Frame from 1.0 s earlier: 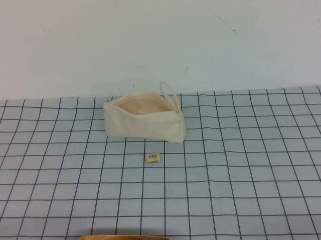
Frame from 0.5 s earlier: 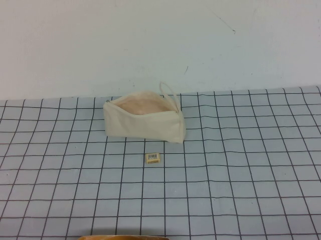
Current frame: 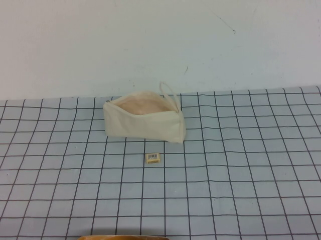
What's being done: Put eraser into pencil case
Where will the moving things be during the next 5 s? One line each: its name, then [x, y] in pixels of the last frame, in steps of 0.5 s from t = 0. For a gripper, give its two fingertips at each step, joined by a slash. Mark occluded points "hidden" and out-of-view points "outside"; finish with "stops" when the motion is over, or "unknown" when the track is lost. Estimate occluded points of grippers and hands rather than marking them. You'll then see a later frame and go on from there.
robot's right gripper: outside outside outside outside [199, 146]/[199, 146] [151, 150]/[163, 138] [142, 158]/[159, 149] [142, 162]/[160, 154] [148, 163]/[160, 158] [121, 104]/[133, 97] [130, 98]/[146, 91]

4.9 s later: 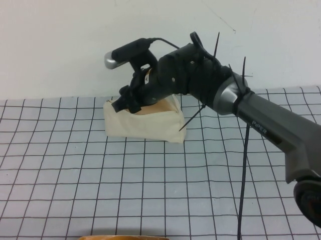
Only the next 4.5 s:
robot's right gripper: [126, 102]/[140, 94] [150, 92]/[158, 88] outside [260, 52]/[260, 52] outside outside outside outside stops

